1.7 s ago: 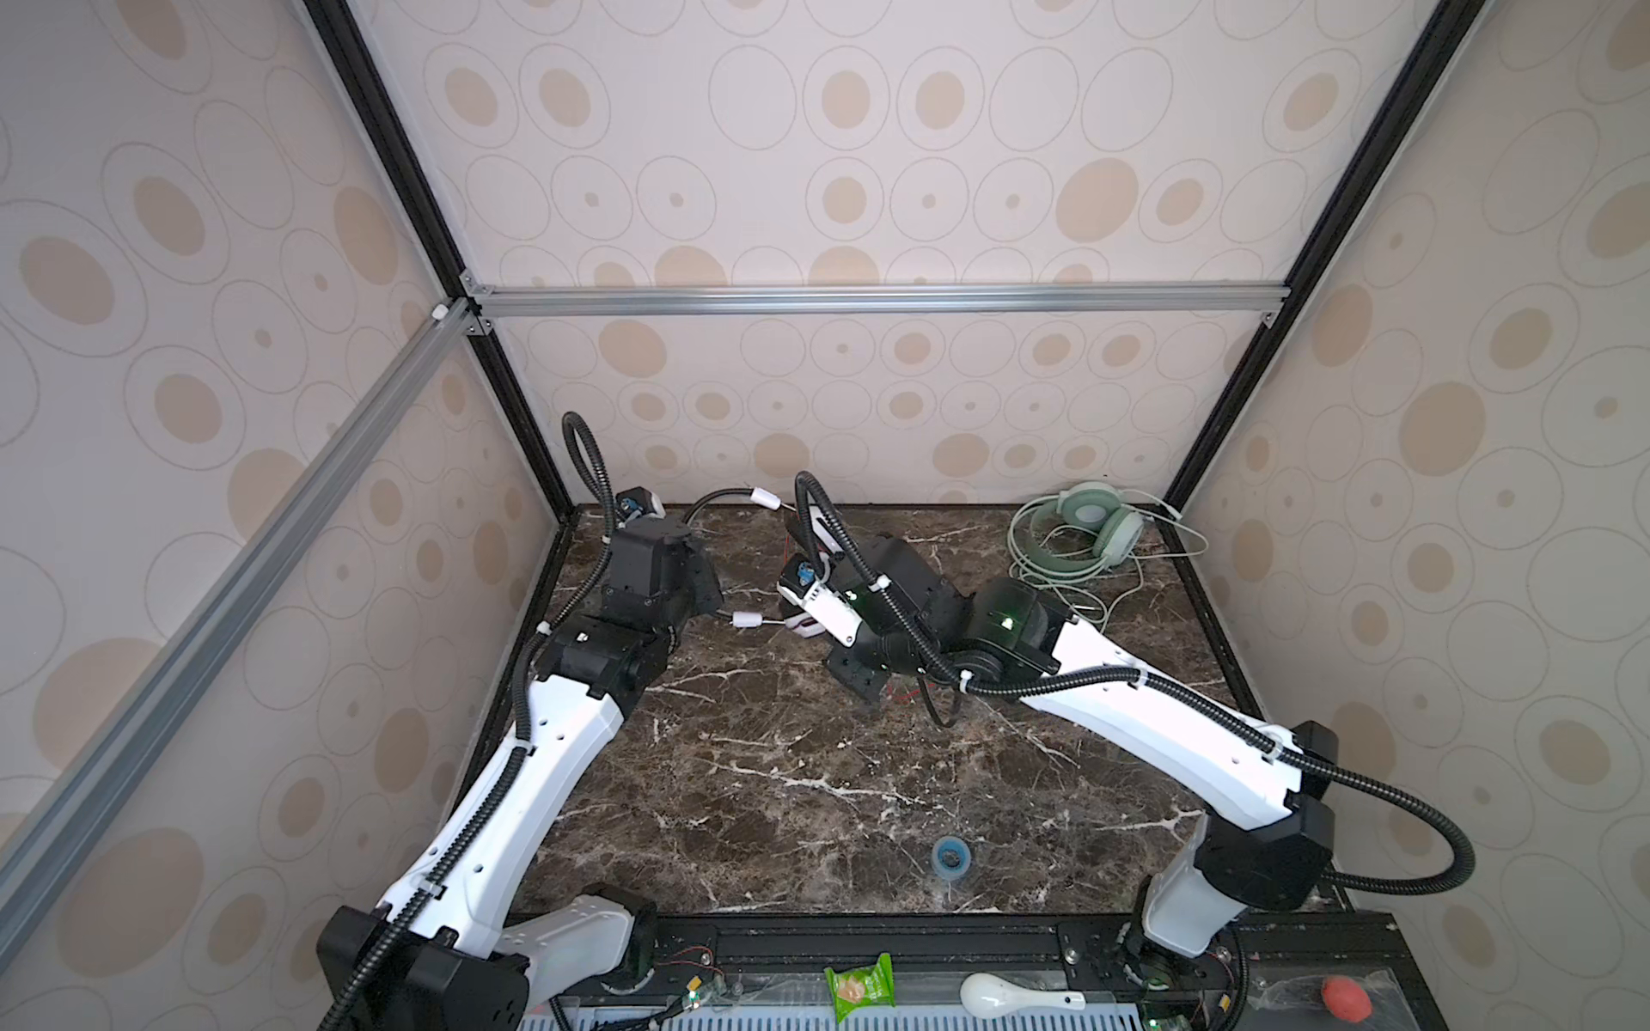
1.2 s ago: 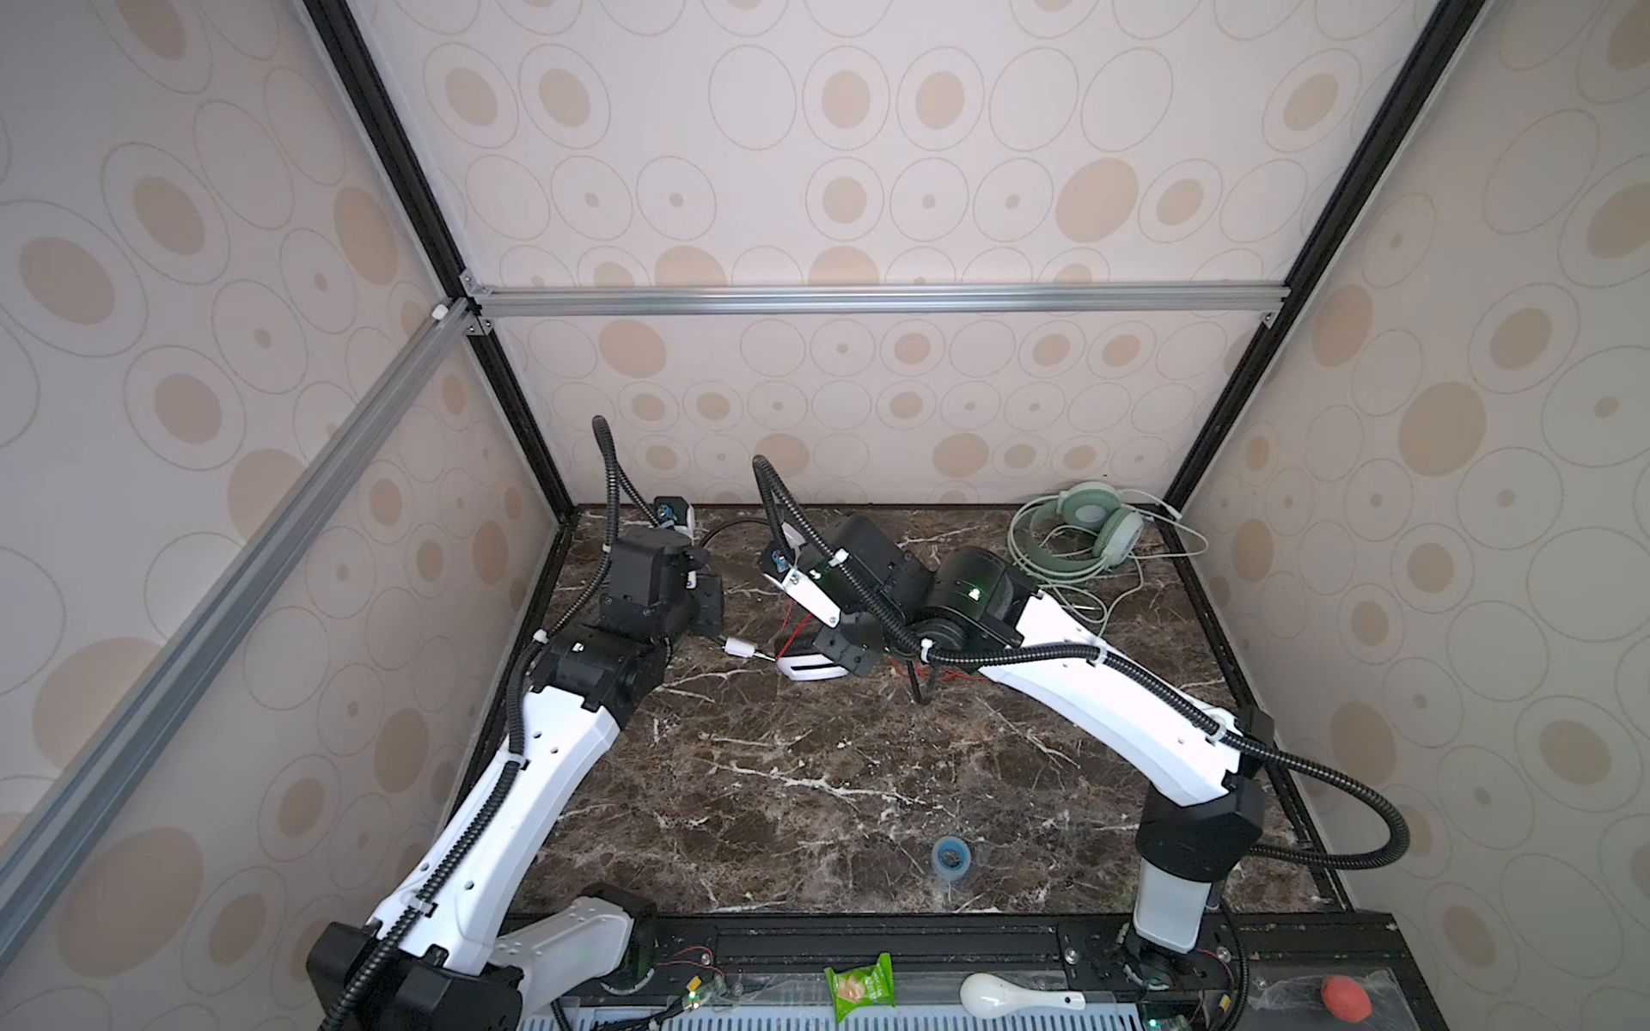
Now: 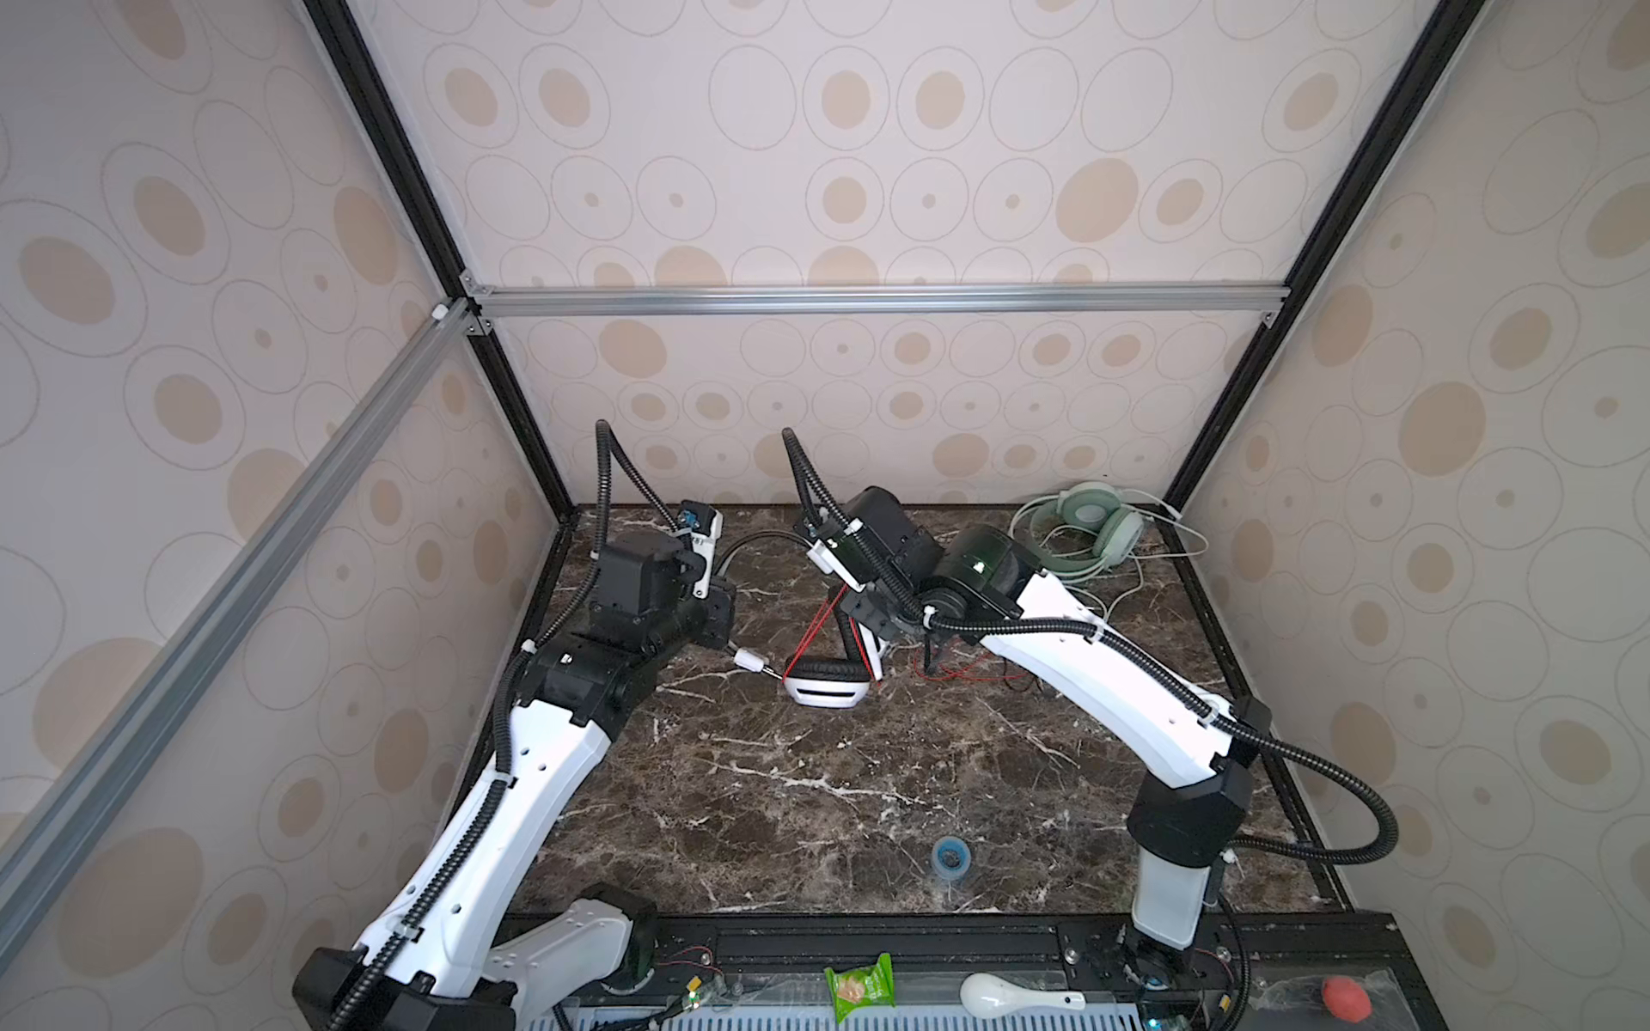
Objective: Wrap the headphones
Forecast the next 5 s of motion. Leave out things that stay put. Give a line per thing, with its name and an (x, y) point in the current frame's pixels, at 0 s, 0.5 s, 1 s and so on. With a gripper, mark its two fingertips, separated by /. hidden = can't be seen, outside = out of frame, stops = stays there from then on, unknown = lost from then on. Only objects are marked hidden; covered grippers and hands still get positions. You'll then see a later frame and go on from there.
white and black headphones with red cable: (809, 631) (819, 645) (833, 627) (849, 595) (857, 552) (847, 503) (829, 457) (811, 477) (796, 525) (813, 578) (841, 619)
robot's left gripper: (722, 583)/(724, 583) (732, 588)/(733, 589) (750, 562)/(751, 563) (763, 520)/(764, 520) (762, 490)/(764, 490) (752, 469)/(753, 468) (717, 458)/(718, 457) (707, 485)/(708, 485) (704, 524)/(705, 523) (720, 557)/(722, 557) (755, 571)/(756, 571)
robot's right gripper: (871, 573)/(873, 571) (914, 561)/(917, 558) (902, 573)/(907, 571) (868, 565)/(878, 560) (864, 621)/(869, 619) (857, 646)/(857, 646) (860, 697)/(860, 697) (836, 715)/(836, 715) (844, 659)/(844, 659) (883, 589)/(883, 589) (908, 558)/(908, 558)

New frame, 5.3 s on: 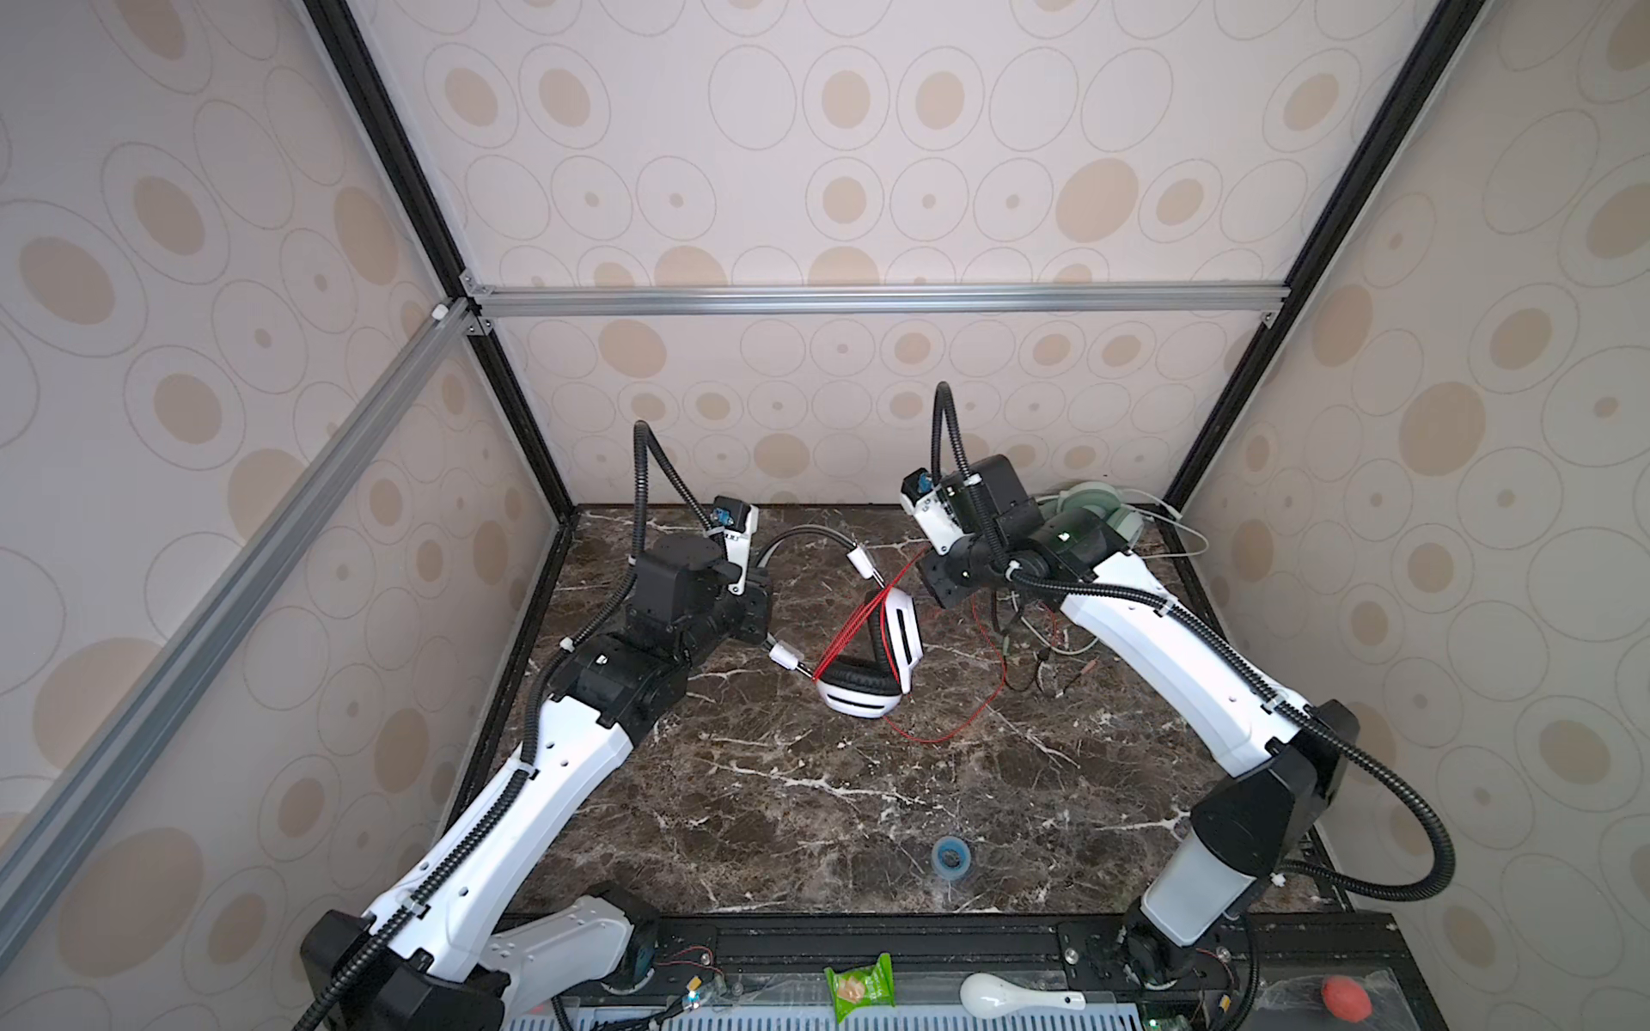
white and black headphones with red cable: (846, 631) (861, 628) (881, 607) (891, 576) (892, 561) (877, 533) (847, 491) (825, 478) (807, 506) (785, 555) (795, 631)
robot's left gripper: (767, 573)/(768, 573) (783, 567)/(784, 567) (795, 537)/(797, 537) (797, 508)/(798, 508) (798, 502)/(799, 502) (789, 489)/(790, 489) (738, 478)/(739, 478) (726, 493)/(727, 492) (714, 518)/(715, 517) (679, 546)/(680, 546) (698, 599)/(700, 599)
robot's right gripper: (925, 565)/(928, 563) (917, 574)/(923, 571) (897, 566)/(909, 561) (876, 588)/(888, 584) (855, 606)/(869, 601) (843, 631)/(847, 629) (856, 677)/(857, 677) (866, 715)/(866, 715) (842, 716)/(842, 716) (832, 645)/(832, 645) (867, 592)/(867, 592)

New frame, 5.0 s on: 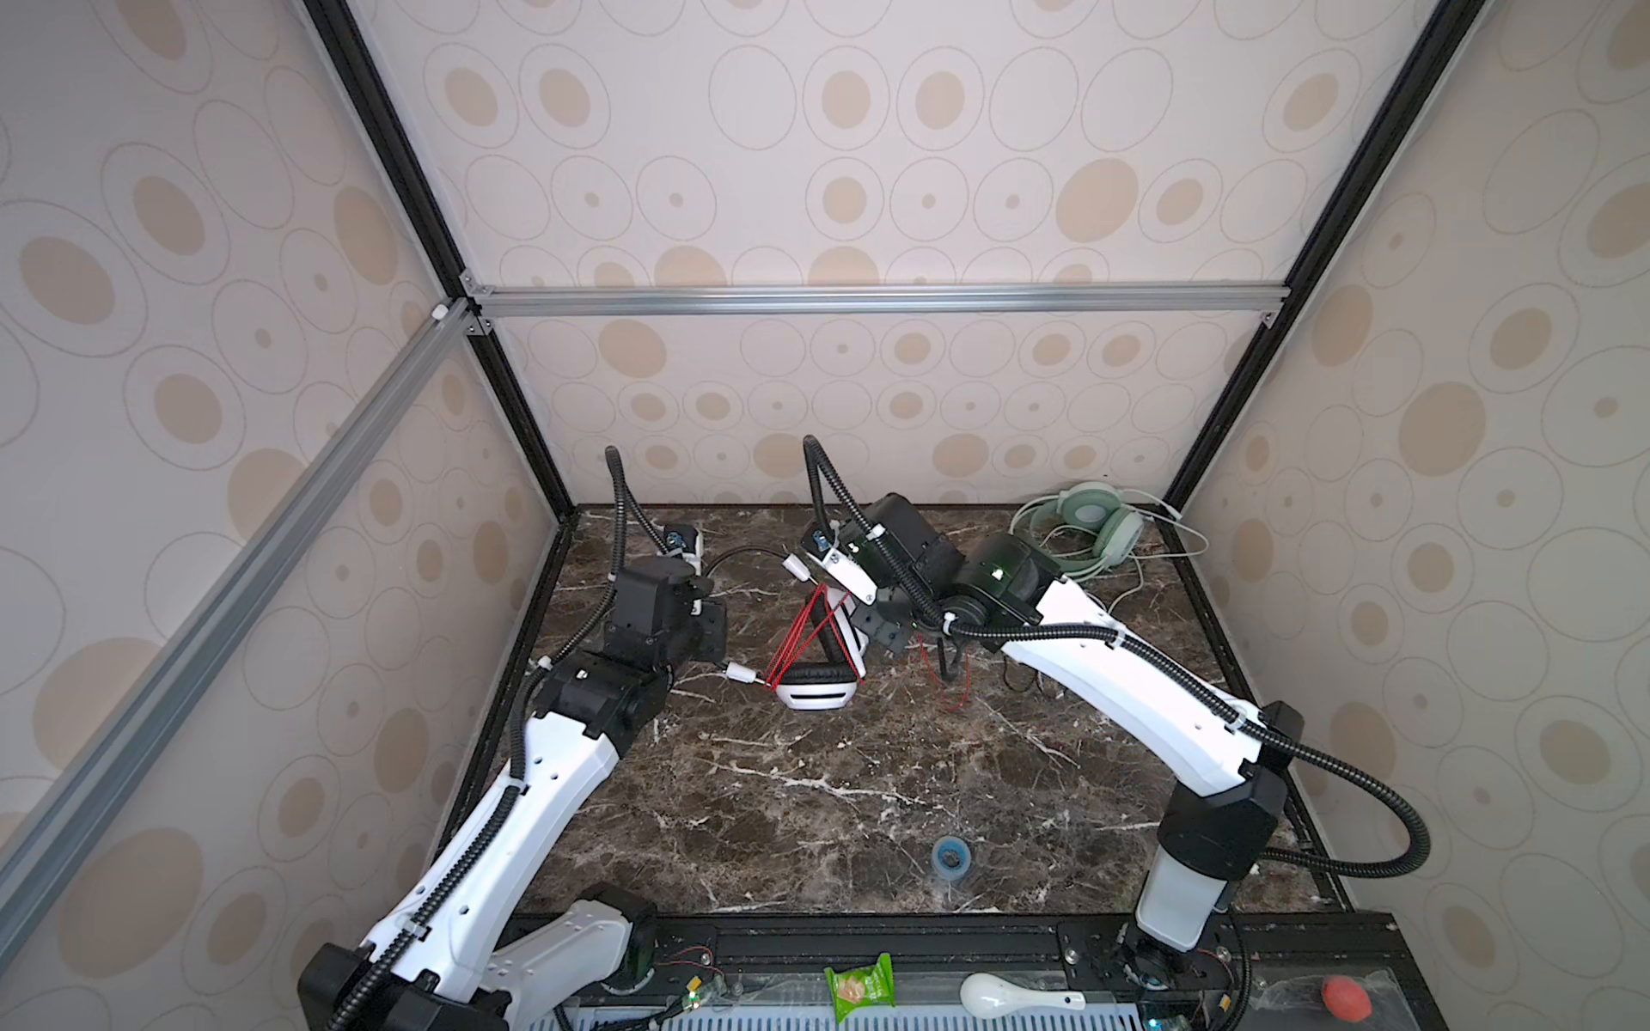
white and black headphones with red cable: (797, 637) (824, 641) (834, 653) (842, 657) (856, 628) (879, 570) (884, 549) (889, 532) (880, 488) (838, 412) (829, 407)
robot's left gripper: (701, 601)/(703, 601) (738, 598)/(739, 598) (749, 598)/(751, 598) (760, 590)/(761, 590) (771, 551)/(772, 551) (787, 490)/(788, 491) (789, 468)/(790, 468) (791, 451)/(792, 451) (772, 427)/(773, 427) (720, 401)/(721, 401) (709, 418)/(710, 417)
robot's right gripper: (871, 590)/(871, 590) (892, 566)/(892, 566) (902, 576)/(905, 574) (918, 577)/(922, 574) (893, 586)/(898, 582) (874, 577)/(879, 575) (854, 579)/(871, 571) (854, 594)/(875, 579) (863, 611)/(865, 609) (868, 631)/(868, 631) (879, 678)/(879, 678)

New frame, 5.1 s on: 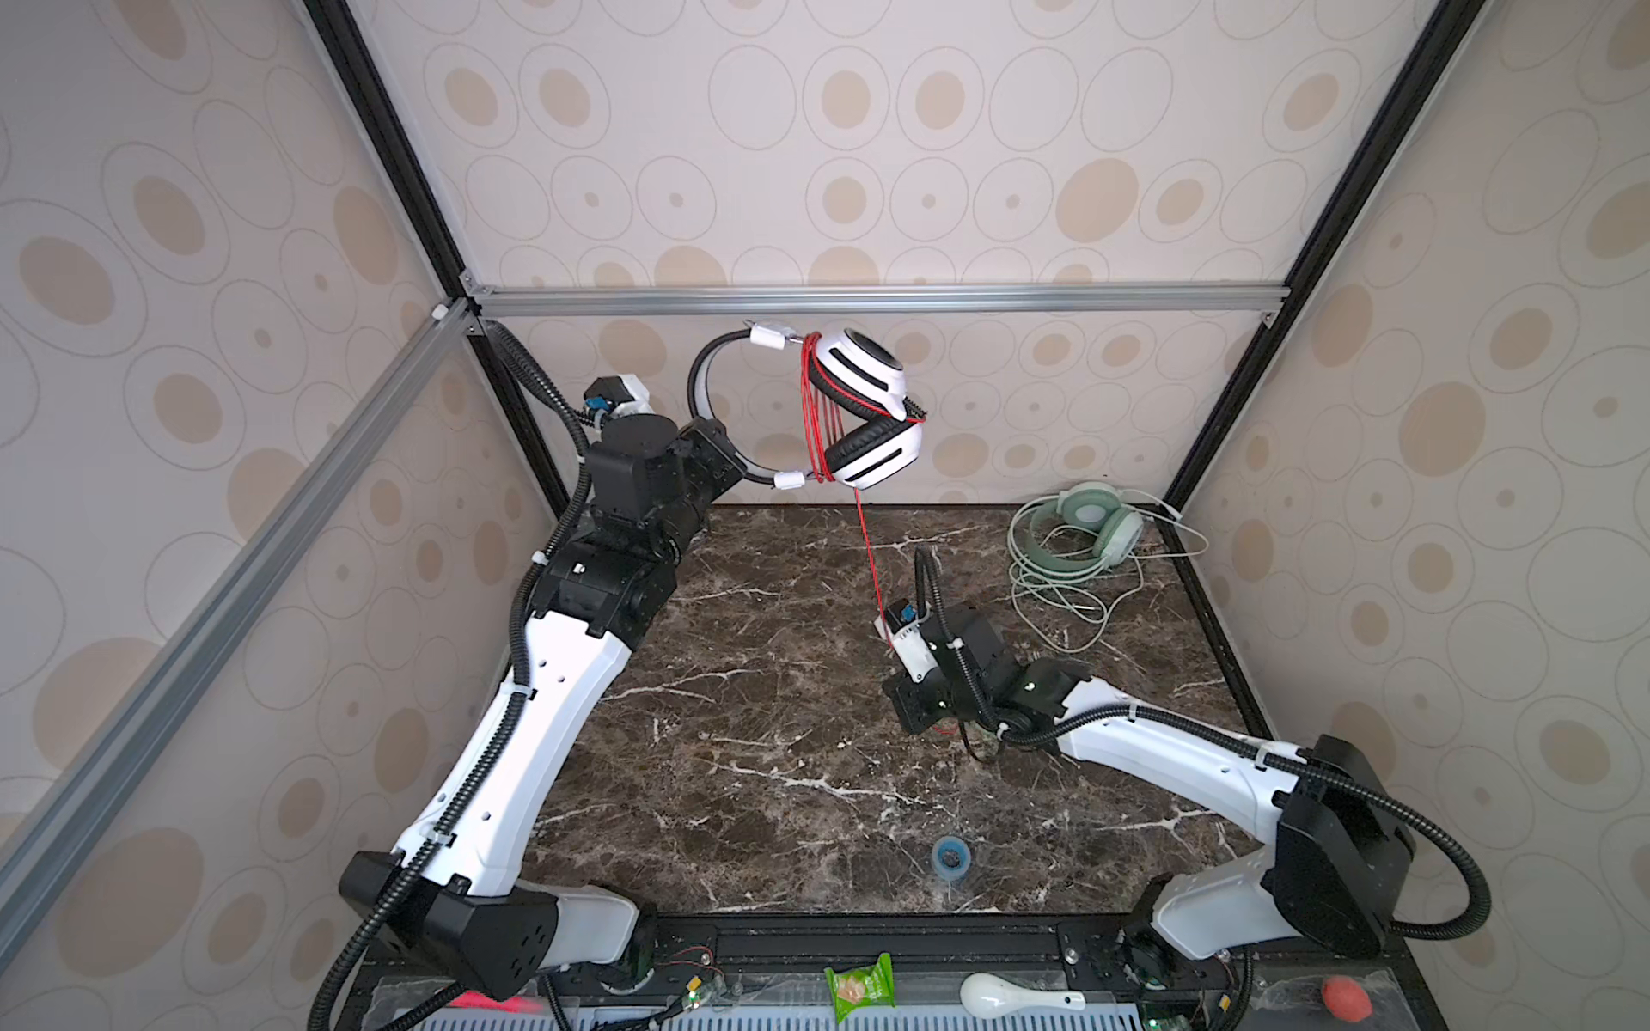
white and black headphones with red cable: (828, 407) (822, 425) (802, 492) (804, 590) (829, 643) (847, 656) (852, 655) (856, 653) (871, 630) (894, 576) (901, 533)
robot's left gripper: (714, 426)/(715, 425) (721, 453)/(721, 452) (704, 513)/(705, 512) (715, 575)/(716, 575) (750, 594)/(752, 594) (765, 604)/(766, 604) (766, 596)/(768, 596) (772, 592)/(773, 592) (791, 562)/(792, 562) (804, 513)/(805, 514) (803, 475)/(804, 475)
robot's right gripper: (884, 688)/(884, 688) (868, 703)/(868, 703) (863, 713)/(863, 713) (868, 622)/(868, 622) (903, 558)/(903, 558) (916, 572)/(916, 572) (931, 566)/(931, 566) (936, 570)/(937, 570) (922, 572)/(931, 568) (881, 598)/(893, 587) (881, 620)/(892, 611)

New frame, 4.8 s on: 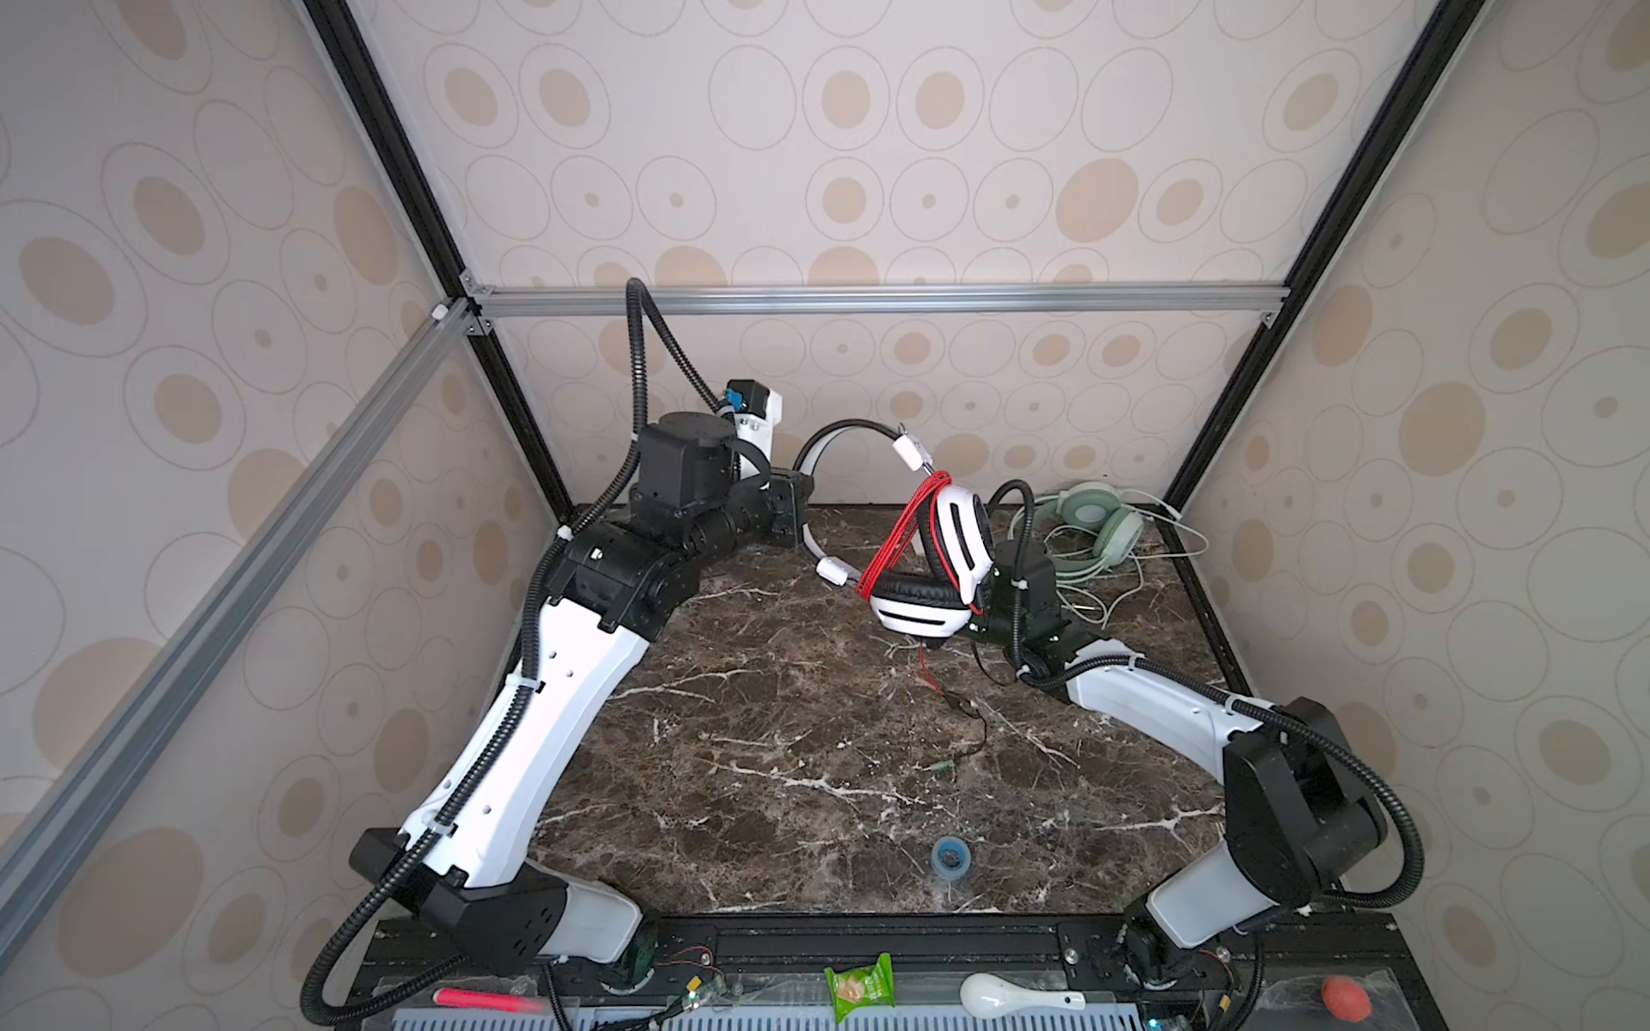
white and black headphones with red cable: (905, 539) (895, 523) (879, 491) (876, 480) (872, 481) (842, 449) (826, 422) (814, 442) (803, 516) (806, 609) (820, 635)
robot's left gripper: (808, 483)/(810, 483) (793, 473)/(794, 472) (773, 454)/(774, 454) (773, 450)/(775, 450) (771, 451)/(772, 451) (721, 435)/(722, 434) (723, 442)/(724, 441) (721, 462)/(722, 461) (702, 524)/(703, 523) (720, 579)/(721, 579) (735, 597)/(737, 598)
robot's right gripper: (878, 600)/(889, 590) (878, 629)/(888, 621) (878, 644)/(889, 637) (885, 665)/(892, 660) (886, 669)/(888, 668) (897, 679)/(899, 678) (879, 704)/(881, 702) (821, 719)/(823, 716) (812, 674)/(814, 670) (856, 564)/(859, 561) (900, 546)/(903, 543)

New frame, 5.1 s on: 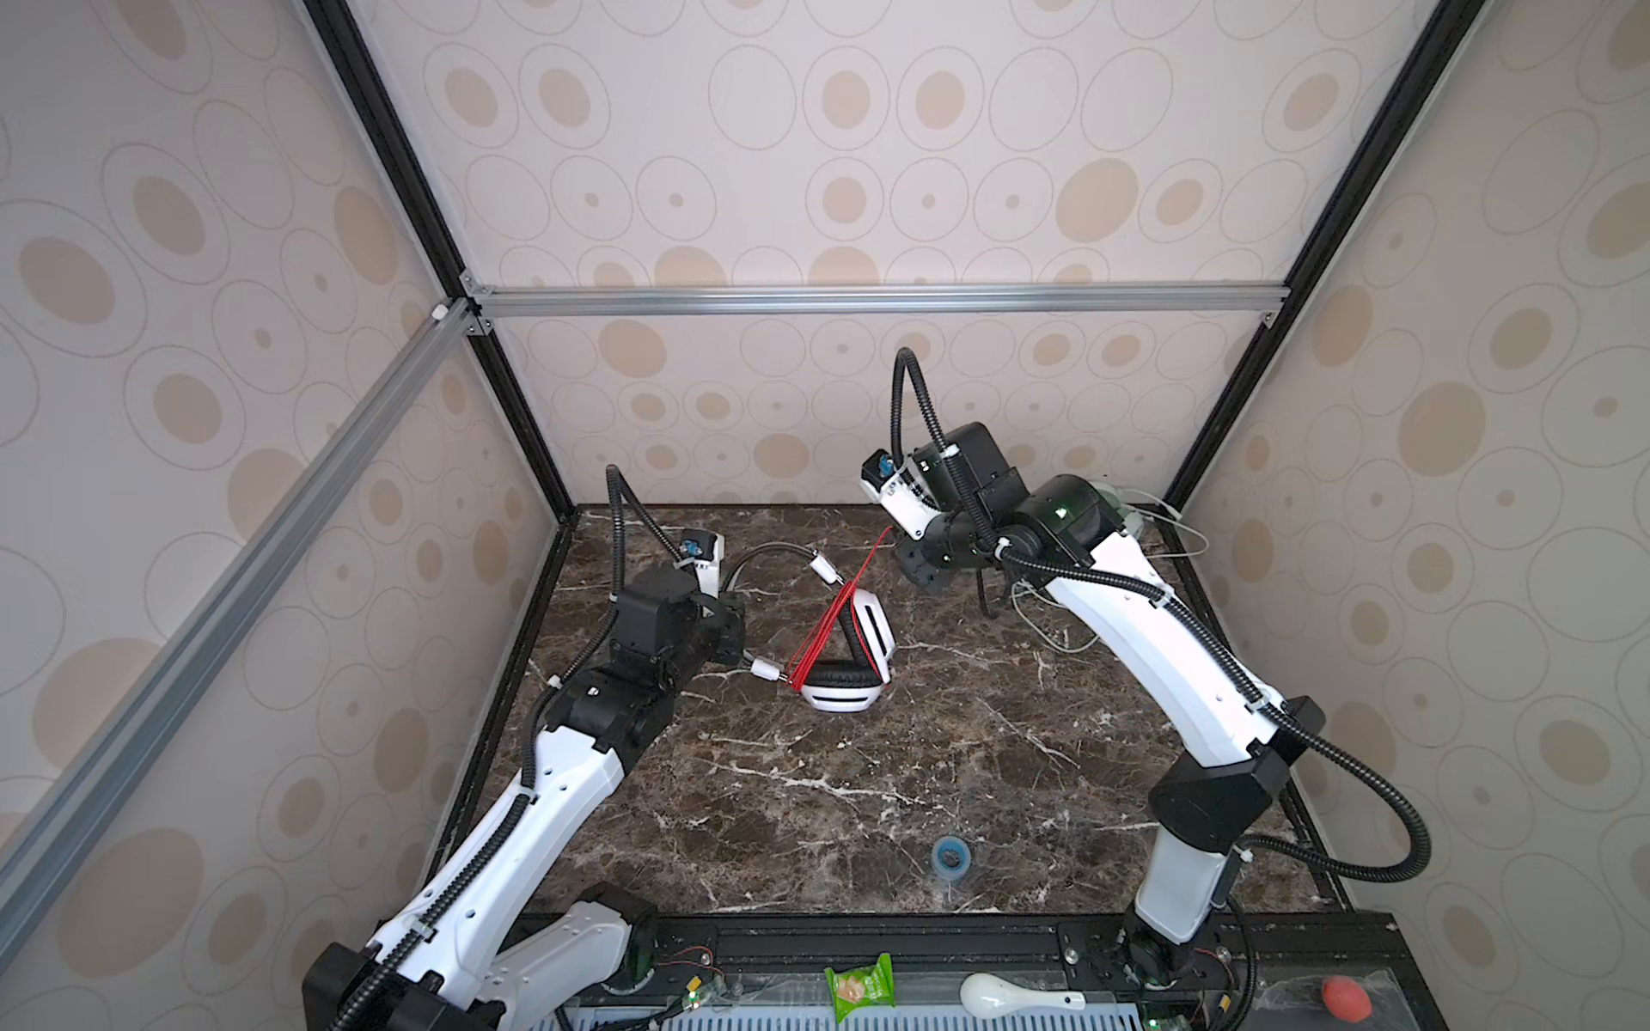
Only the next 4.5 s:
white and black headphones with red cable: (822, 637) (822, 662) (833, 649) (845, 635) (865, 615) (886, 609) (887, 616) stops
robot's left gripper: (735, 597)/(737, 598) (743, 612)/(745, 612) (755, 593)/(756, 593) (768, 562)/(769, 562) (788, 537)/(789, 537) (806, 529)/(807, 529) stops
robot's right gripper: (901, 546)/(904, 543) (895, 590)/(898, 588) (893, 609)/(903, 598) (888, 625)/(905, 605) (890, 628)/(906, 604) (886, 634)/(897, 606) (891, 638)/(900, 609) (903, 659)/(910, 629) (918, 662)/(926, 628) (914, 680)/(922, 643)

